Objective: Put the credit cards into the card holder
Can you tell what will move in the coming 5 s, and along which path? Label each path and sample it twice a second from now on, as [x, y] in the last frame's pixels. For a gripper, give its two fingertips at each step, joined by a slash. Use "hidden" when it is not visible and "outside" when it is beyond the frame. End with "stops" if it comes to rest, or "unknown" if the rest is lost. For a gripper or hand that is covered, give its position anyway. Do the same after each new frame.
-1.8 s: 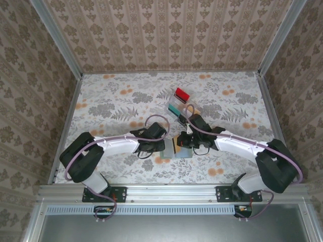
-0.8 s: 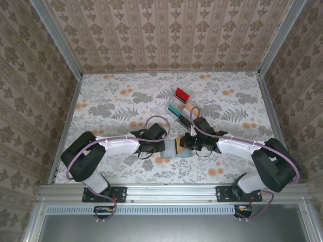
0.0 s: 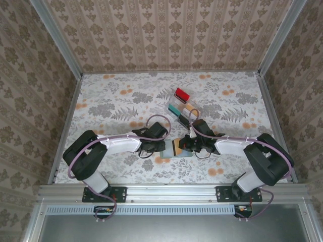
orange card with black stripe: [177, 147] [173, 147] [174, 148] [170, 148] stops
robot's left gripper: [159, 147]/[161, 146] [159, 147]/[162, 146] [159, 147]/[162, 146] [159, 146]/[164, 146] [159, 146]/[164, 146] [159, 146]/[163, 146] [159, 146]/[162, 146] [159, 146]/[163, 146] [156, 138]/[164, 137] [148, 137]/[158, 134] [146, 138]/[156, 135]
robot's right gripper: [178, 146]/[178, 146] [174, 147]/[175, 147] [175, 147]/[178, 147] [174, 148]/[175, 149] [171, 149]/[173, 149] [177, 147]/[180, 148] [184, 150]/[186, 150] [185, 142]/[188, 142] [191, 113]/[196, 112] [188, 114]/[193, 111] [189, 116]/[193, 113]

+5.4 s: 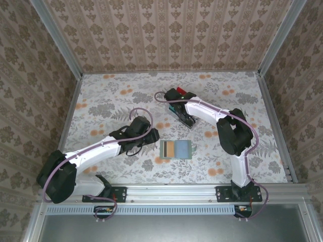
white patterned card: hidden hidden hidden hidden hidden [185, 114] [181, 116] [177, 117] [174, 118] [170, 129] [170, 138]
clear rack of coloured cards: [184, 107] [185, 106] [186, 105] [187, 105] [188, 104] stops
robot's left gripper: [146, 138]/[156, 135] [146, 138]/[156, 135] [146, 139]/[156, 136] [147, 139]/[157, 136] [147, 139]/[157, 136] [155, 127]/[164, 122] [164, 122]/[170, 118] [168, 120]/[171, 117] [170, 117]/[170, 117] [166, 123]/[166, 123] [168, 140]/[168, 140]
robot's right gripper: [190, 114]/[194, 110] [191, 112]/[195, 110] [193, 111]/[194, 109] [193, 110]/[193, 110] [194, 109]/[194, 109] [188, 114]/[189, 114] [181, 117]/[182, 117] [179, 116]/[179, 116] [178, 118]/[179, 119] [181, 128]/[183, 130] [187, 146]/[188, 147]

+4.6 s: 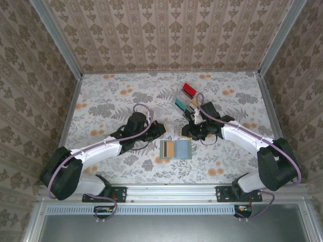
white patterned card: [169, 131] [171, 139] [172, 147] stops
robot's left gripper: [166, 129]/[166, 129] [169, 141]/[169, 141] [170, 145]/[170, 145] [172, 145]/[172, 145] [168, 146]/[168, 146] [169, 146]/[170, 146] [169, 147]/[170, 146] [166, 148]/[167, 147] [169, 147]/[170, 147] [167, 149]/[171, 148] [167, 150]/[173, 149]
robot's right gripper: [181, 135]/[183, 136] [188, 147]/[189, 148] [190, 150]/[191, 150] [189, 150]/[191, 150] [188, 149]/[189, 150] stops

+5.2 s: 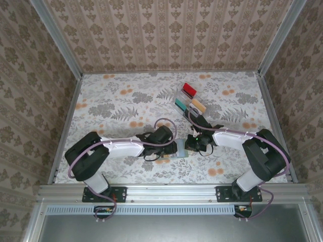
robot's left gripper: [168, 149]/[174, 149] [172, 149]/[178, 148] [171, 149]/[179, 148] [172, 149]/[178, 149] [170, 148]/[178, 148] [164, 144]/[173, 143] [158, 142]/[168, 140] [155, 140]/[166, 137] stops
robot's right gripper: [186, 148]/[188, 149] [186, 148]/[187, 149] [186, 148]/[187, 149] [186, 148]/[187, 149] [186, 148]/[189, 149] [190, 135]/[195, 136] [192, 120]/[197, 120] [191, 115]/[196, 112] [190, 116]/[194, 114] [191, 114]/[195, 111] [192, 113]/[195, 111]

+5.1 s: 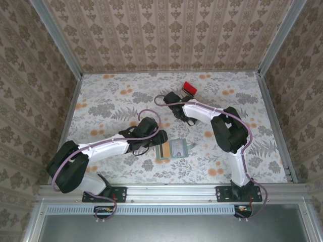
robot's right gripper: [193, 112]/[195, 110] [193, 111]/[195, 110] [194, 111]/[195, 110] [195, 109]/[195, 109] [194, 111]/[197, 109] [193, 114]/[197, 111] [195, 111]/[198, 109] [196, 110]/[197, 109] [196, 111]/[197, 110] [193, 113]/[193, 113] [186, 118]/[186, 117]

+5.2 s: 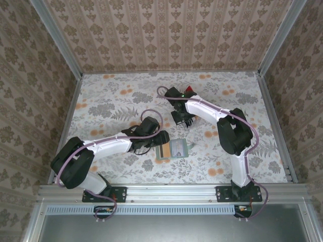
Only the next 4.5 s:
robot's left gripper: [156, 141]/[166, 138] [156, 141]/[167, 138] [156, 141]/[166, 138] [152, 140]/[162, 136] [150, 141]/[161, 138] stops
robot's right gripper: [183, 120]/[183, 120] [183, 119]/[185, 119] [184, 117]/[187, 115] [177, 119]/[179, 118] [181, 119]/[183, 118] [183, 117]/[186, 116] [183, 117]/[187, 114] stops

